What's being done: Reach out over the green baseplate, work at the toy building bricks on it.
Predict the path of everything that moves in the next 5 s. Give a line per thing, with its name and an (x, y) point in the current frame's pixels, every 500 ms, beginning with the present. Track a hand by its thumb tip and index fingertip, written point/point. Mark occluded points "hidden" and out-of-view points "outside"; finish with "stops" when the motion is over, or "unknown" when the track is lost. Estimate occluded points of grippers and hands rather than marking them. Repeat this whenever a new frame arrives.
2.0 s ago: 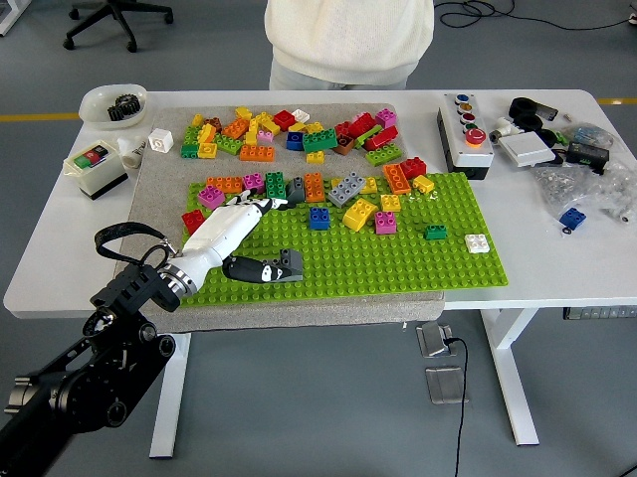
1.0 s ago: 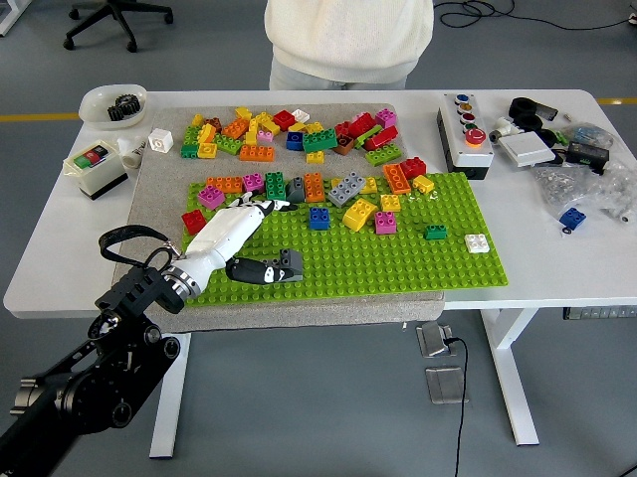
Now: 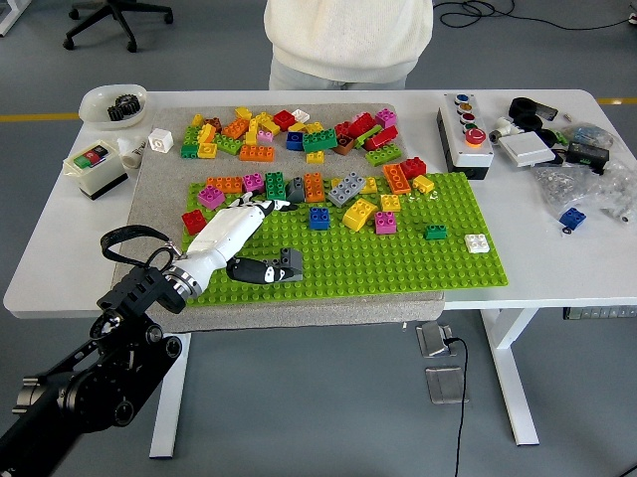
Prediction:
white and black robot hand: (294, 272)/(298, 208) (294, 272)/(298, 208) (294, 272)/(298, 208) (295, 272)/(299, 208) (296, 271)/(301, 205) (293, 265)/(298, 198) (289, 274)/(276, 238) (292, 272)/(278, 248) (301, 277)/(286, 253) (303, 280)/(289, 256) (304, 284)/(292, 258)

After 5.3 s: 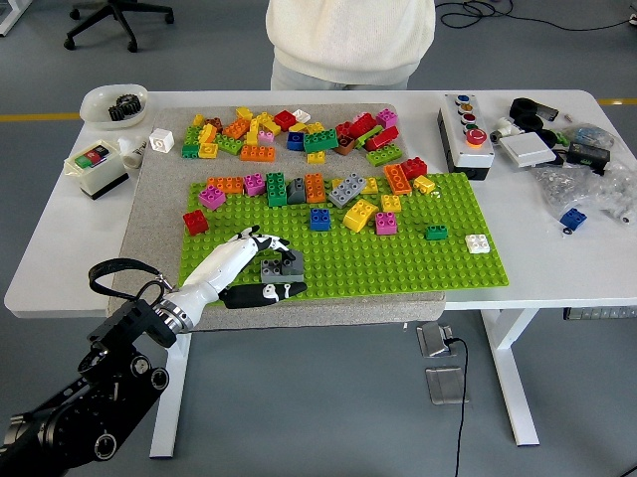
white and black robot hand: (306, 286)/(294, 259) (311, 286)/(299, 261) (311, 282)/(299, 258) (309, 273)/(298, 249) (300, 268)/(288, 245) (295, 273)/(283, 254) (294, 275)/(282, 255) (297, 275)/(284, 254) (299, 277)/(286, 255) (301, 277)/(287, 256) (304, 280)/(291, 257)

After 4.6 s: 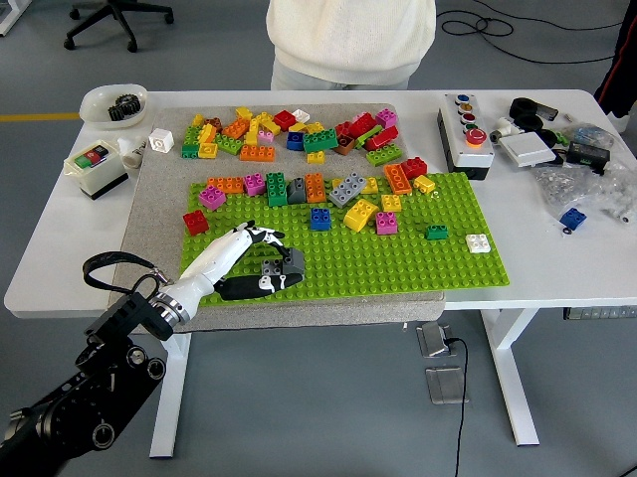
blue square brick: (320, 219) (322, 220) (327, 221) (330, 222) (331, 222) (333, 223) (331, 222) (332, 222) (323, 216) (308, 210) (275, 212)
green baseplate: (339, 237) (342, 238) (347, 240) (350, 241) (351, 241) (353, 241) (351, 241) (352, 241) (342, 236) (335, 233) (335, 233)
grey brick stack: (285, 267) (288, 268) (294, 269) (297, 270) (298, 271) (301, 272) (299, 270) (300, 270) (287, 264) (279, 260) (279, 260)
red square brick: (413, 168) (415, 168) (419, 169) (422, 169) (423, 169) (432, 164) (435, 160) stops
white and black robot hand: (302, 277)/(288, 256) (305, 280)/(292, 257) (311, 285)/(297, 259) (315, 286)/(300, 261) (316, 288)/(302, 262) (317, 290)/(304, 264) (316, 282)/(302, 261) (312, 271)/(298, 248) (297, 242)/(283, 211) (283, 223)/(270, 182) (268, 224)/(261, 166)
human hand on the left: outside outside outside outside outside outside (203, 16)/(200, 24) (211, 141)/(207, 167) (209, 152)/(203, 174) (208, 157)/(200, 177) (208, 154)/(198, 174)
human hand on the right: outside outside outside (416, 54)/(423, 62) (322, 141)/(341, 175) (312, 141)/(341, 179) (310, 143)/(339, 179) (310, 146)/(339, 179) (314, 146)/(331, 166) (306, 165)/(313, 181) (274, 192)/(279, 212)

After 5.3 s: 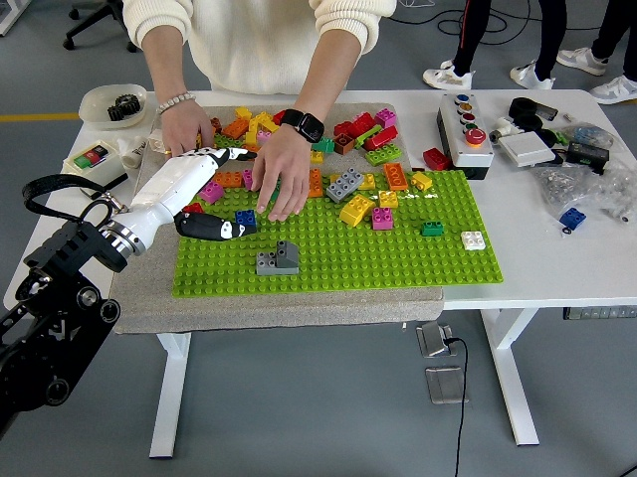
long dark green brick: (316, 144) (316, 144) (316, 144) (316, 144) (316, 144) (315, 143) (305, 115) (283, 50) (269, 14) hidden hidden
dark grey sloped brick: (294, 186) (295, 186) (309, 191) (315, 201) stops
pink square brick: (253, 179) (253, 179) (251, 185) (251, 194) stops
white and black robot hand: (256, 230)/(258, 155) (240, 211)/(248, 143) (230, 184)/(243, 151) (225, 169)/(243, 158) (233, 188)/(246, 154) (233, 216)/(243, 167) (235, 232)/(246, 191) (241, 234)/(254, 197) (245, 233)/(259, 195) (249, 235)/(261, 195) (248, 240)/(258, 204)
human hand on the left: (209, 153)/(198, 173) (242, 160)/(246, 183) (250, 163)/(248, 190) (247, 180)/(240, 208) (243, 204)/(239, 227) (259, 167)/(254, 184) (280, 86)/(280, 108) (276, 35)/(279, 64) (270, 6)/(276, 30) outside outside
human hand on the right: (254, 189)/(260, 211) (289, 176)/(291, 197) (305, 174)/(316, 196) (317, 161)/(332, 179) (334, 132)/(349, 145) (321, 131)/(337, 146) (289, 107)/(309, 123) (277, 48)/(293, 58) (276, 18)/(278, 30) outside outside

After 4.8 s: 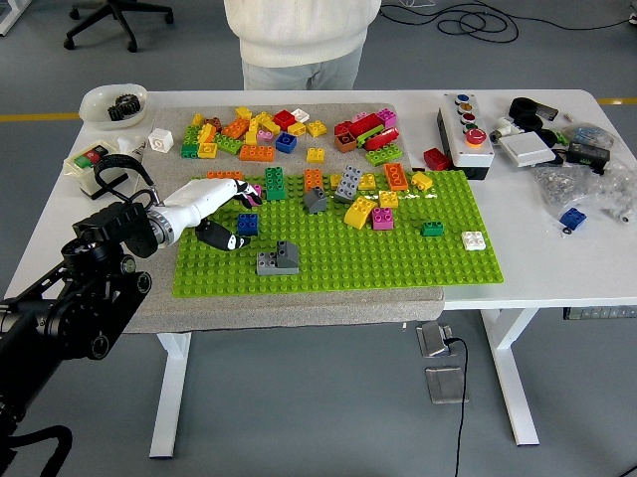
blue square brick: (247, 224) (247, 224) (247, 224) (247, 224) (247, 224) (247, 224) (247, 223) (249, 222) (249, 216) (247, 205) (242, 200)
white and black robot hand: (250, 241)/(261, 204) (244, 239)/(254, 205) (243, 238)/(253, 211) (247, 238)/(253, 212) (248, 238)/(254, 213) (249, 238)/(254, 214) (247, 237)/(253, 213) (245, 234)/(253, 210) (245, 228)/(253, 204) (243, 217)/(251, 193) (239, 212)/(247, 188)

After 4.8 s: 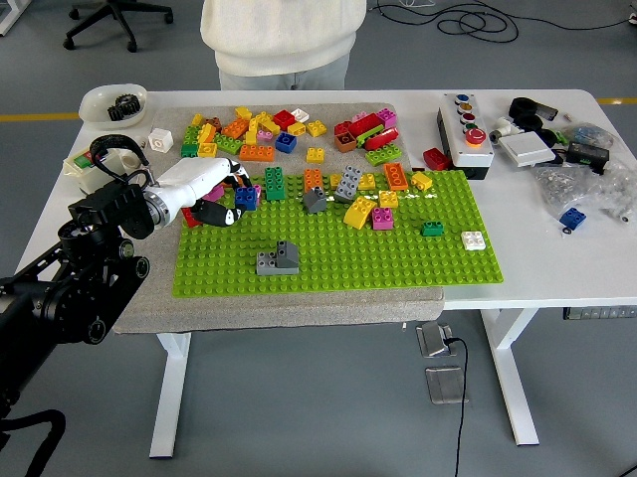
blue square brick: (246, 199) (237, 202) (228, 212) (231, 230) (240, 240) (254, 249) (258, 252) (261, 255) (263, 255) stops
long dark green brick: hidden hidden hidden hidden hidden hidden hidden hidden hidden (259, 81) (270, 101)
white and black robot hand: (242, 211)/(250, 187) (234, 214)/(242, 190) (226, 225)/(233, 201) (228, 242)/(236, 218) (237, 252)/(245, 228) (250, 263)/(259, 236) (256, 265)/(262, 239) (259, 267)/(265, 242) (261, 266)/(267, 243) stops
human hand on the left: outside outside outside outside outside outside outside outside outside (254, 70)/(253, 93) (267, 92)/(266, 111)
human hand on the right: outside outside outside outside outside outside outside outside outside (370, 53)/(377, 60) (352, 40)/(354, 45)

